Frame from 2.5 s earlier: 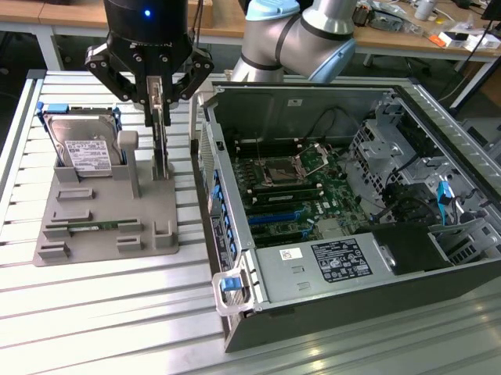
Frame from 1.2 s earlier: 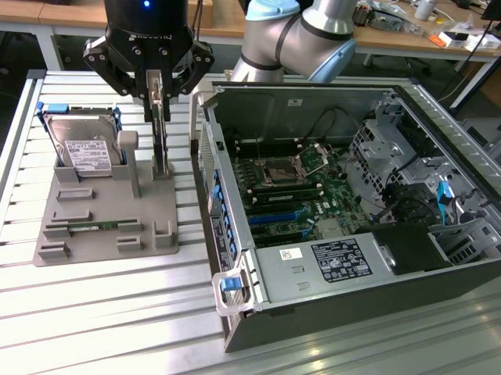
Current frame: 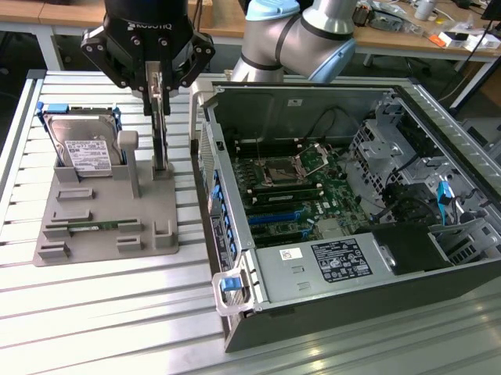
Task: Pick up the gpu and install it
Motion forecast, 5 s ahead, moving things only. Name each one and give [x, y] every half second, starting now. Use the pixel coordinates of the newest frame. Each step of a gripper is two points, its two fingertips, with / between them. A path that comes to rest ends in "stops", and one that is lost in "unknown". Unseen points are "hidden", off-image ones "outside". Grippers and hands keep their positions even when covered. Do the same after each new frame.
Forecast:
graphics card with black fan: [159, 125] [159, 121] [158, 118] [158, 114] [158, 107] [157, 102] [157, 98] [157, 95] [156, 92] [156, 88] [156, 84]
gripper: [165, 112]/[151, 113] [165, 109]/[151, 109] [165, 105]/[150, 105] [165, 101]/[150, 102] [164, 96]/[150, 96] [164, 90]/[149, 90] [164, 86]/[149, 86] [164, 83]/[148, 83] [164, 80]/[148, 80] [163, 76]/[148, 76] [163, 72]/[148, 72]

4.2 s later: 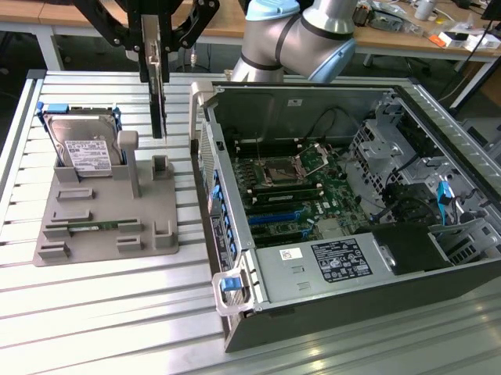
graphics card with black fan: [156, 91] [156, 87] [156, 83] [156, 80] [159, 79] [162, 78] [164, 77] [176, 77] [186, 77] [193, 77] [201, 77]
gripper: [164, 78]/[148, 78] [163, 74]/[148, 74] [163, 70]/[147, 70] [163, 66]/[147, 66] [163, 64]/[147, 64] [165, 64]/[149, 64] [172, 64]/[156, 64] [184, 64]/[169, 64] [193, 64]/[177, 64] [200, 64]/[185, 64] [208, 65]/[193, 65]

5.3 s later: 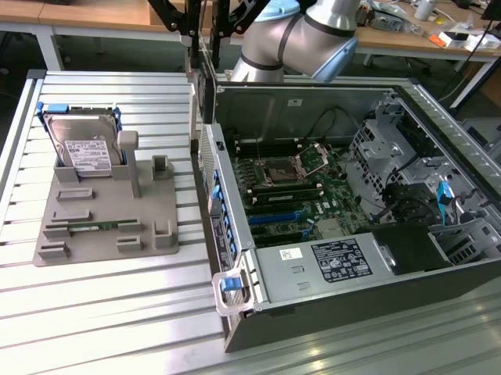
graphics card with black fan: [205, 77] [218, 77] [230, 78] [241, 78] [251, 79] [261, 79] [271, 79] [282, 80] [296, 80] [309, 80] [321, 81]
gripper: [214, 65]/[199, 65] [227, 65]/[212, 65] [240, 65]/[226, 65] [250, 66]/[236, 66] [261, 66]/[248, 66] [271, 66]/[257, 66] [281, 67]/[268, 67] [291, 67]/[278, 67] [306, 67]/[293, 67] [320, 68]/[307, 68] [333, 68]/[321, 68]

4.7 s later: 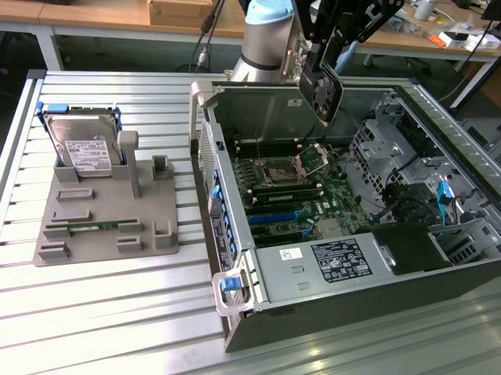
graphics card with black fan: [315, 80] [325, 81] [337, 82] [350, 82] [360, 87] [367, 91] stops
gripper: [325, 68]/[313, 68] [337, 69]/[325, 69] [351, 69]/[340, 69] [364, 71]/[353, 71] [376, 76]/[365, 76] [384, 82]/[373, 82] stops

